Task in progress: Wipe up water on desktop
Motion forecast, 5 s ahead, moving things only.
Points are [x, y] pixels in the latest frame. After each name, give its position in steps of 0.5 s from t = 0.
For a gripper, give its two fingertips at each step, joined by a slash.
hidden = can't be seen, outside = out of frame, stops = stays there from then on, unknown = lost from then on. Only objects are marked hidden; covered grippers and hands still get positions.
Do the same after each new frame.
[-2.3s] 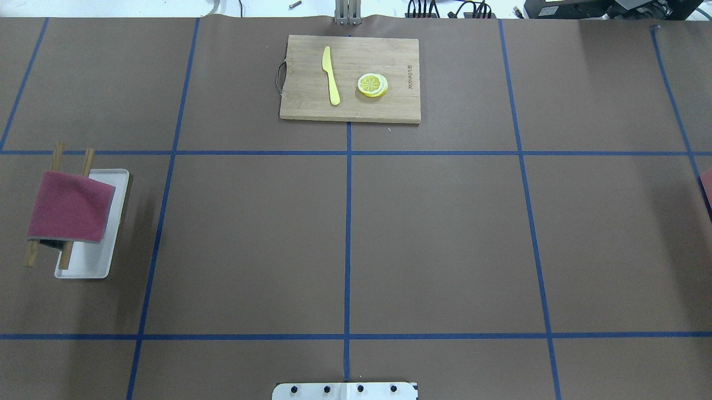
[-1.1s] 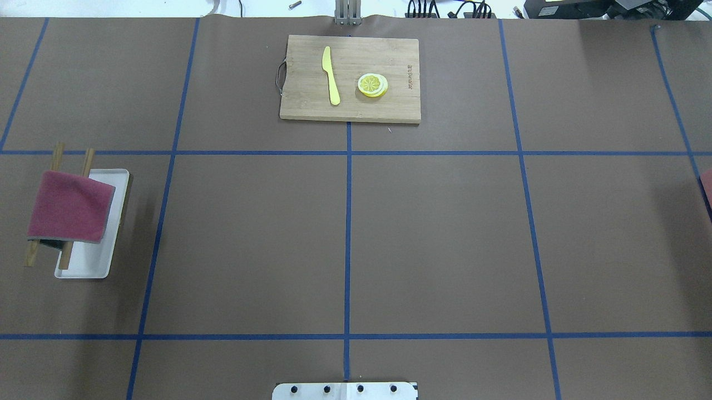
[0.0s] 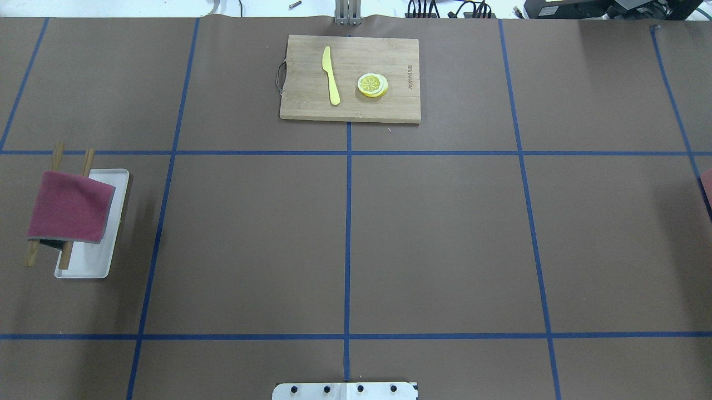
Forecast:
robot's left gripper: outside outside outside outside [3, 187]/[38, 182] [16, 195]/[45, 190] [23, 195]/[46, 192] [25, 194]/[48, 191] [28, 195]/[49, 192] [31, 196]/[50, 194] [37, 197]/[49, 195]

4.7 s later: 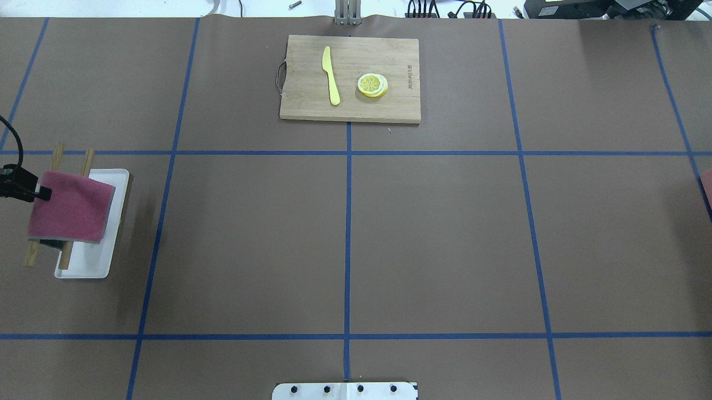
pink cloth: [71, 208] [72, 207] [72, 207] [76, 200] [121, 167] [208, 129] [288, 126] [350, 125] [386, 124] [422, 119] [442, 119]
robot's left gripper: [33, 196]/[50, 194] [41, 196]/[48, 195] [45, 196]/[48, 195] [47, 193]/[48, 193] [88, 159]/[89, 159] [186, 110]/[187, 109] [298, 105]/[300, 104] [359, 99]/[361, 98] [379, 98]/[381, 96] [416, 89]/[418, 87] [440, 90]/[442, 88]
robot's right gripper: outside outside outside outside outside outside outside outside outside [618, 131]/[633, 103] [517, 154]/[537, 120]

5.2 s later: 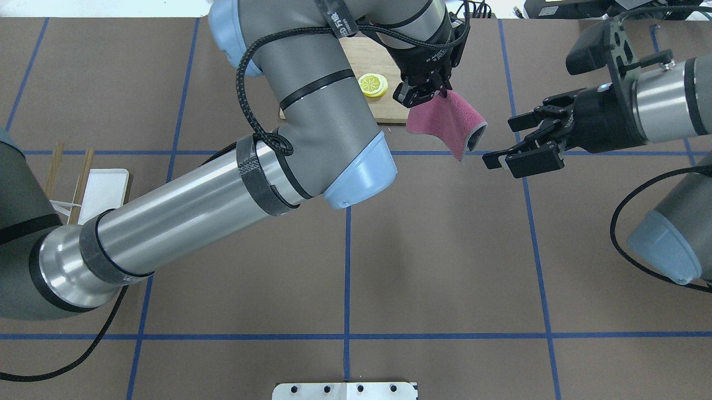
pink cloth: [447, 121] [443, 123] [439, 127] [437, 129] [438, 130] [444, 133] [449, 137] stops
robot's left gripper: [442, 92]/[443, 90] [436, 93]/[437, 91] [433, 95]/[434, 93] [429, 97]/[431, 95] [432, 97]/[433, 95] [437, 102]/[438, 100] [441, 108]/[442, 106] [444, 112]/[445, 110] [444, 113]/[446, 111] [444, 113]/[446, 111] [422, 110]/[444, 86]
robot's right gripper: [486, 161]/[509, 127] [471, 166]/[495, 133] [471, 166]/[496, 132] [470, 167]/[495, 133] [466, 172]/[490, 138] [456, 177]/[479, 143] [451, 173]/[472, 143] [450, 168]/[469, 142] [451, 161]/[461, 148] [456, 156]/[458, 154] [459, 156]/[460, 155]

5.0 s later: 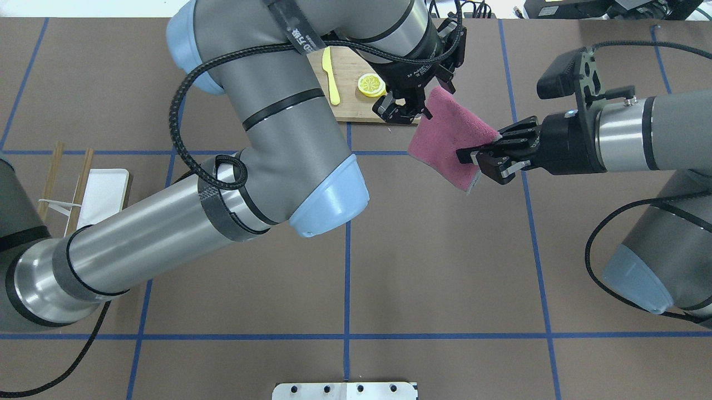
pink cloth: [452, 139] [473, 147] [479, 163] [447, 193] [408, 252] [401, 271] [428, 270] [501, 262] [520, 265] [464, 272] [399, 287]
robot's left gripper: [427, 111]/[445, 91] [365, 104]/[399, 64] [291, 102]/[326, 67] [212, 90]/[253, 62] [148, 106]/[193, 93] [74, 108]/[123, 102] [52, 117]/[103, 111] [41, 124]/[92, 118] [30, 131]/[82, 124] stops
robot's right gripper: [458, 156]/[459, 154] [479, 163]/[480, 161] [489, 174]/[491, 173] [449, 198]/[451, 198] [406, 262]/[409, 262] [388, 287]/[391, 287] [437, 271]/[439, 271] [521, 270]/[523, 269] [551, 270]/[553, 270] [463, 280]/[465, 279] [382, 293]/[384, 292]

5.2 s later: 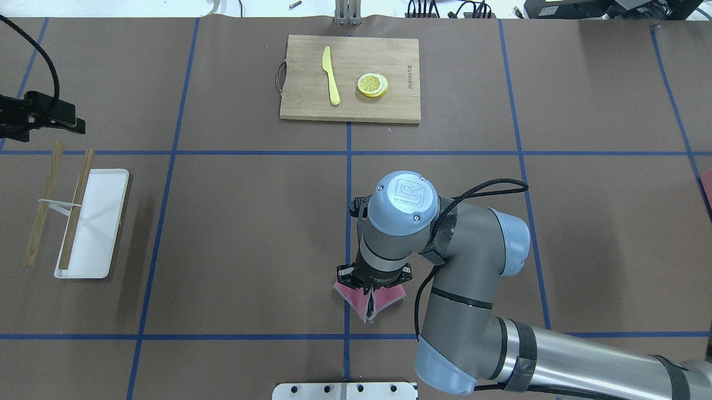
pink cloth: [369, 294] [432, 258] [512, 246] [490, 236] [434, 254] [406, 242] [413, 209] hidden hidden hidden hidden
robot's left gripper: [29, 134]/[82, 127] [29, 133]/[81, 127] [29, 134]/[81, 127] [30, 134]/[82, 128] [29, 135]/[82, 129] [31, 134]/[83, 128] [30, 134]/[82, 128] [15, 138]/[68, 136] outside/[29, 143] outside outside
robot's right gripper: [368, 290]/[370, 290] [439, 263]/[441, 263] [538, 250]/[540, 249] [510, 241]/[512, 240] [417, 256]/[419, 255] [378, 252]/[381, 252] [461, 197]/[463, 197] [613, 167]/[615, 167] outside outside outside

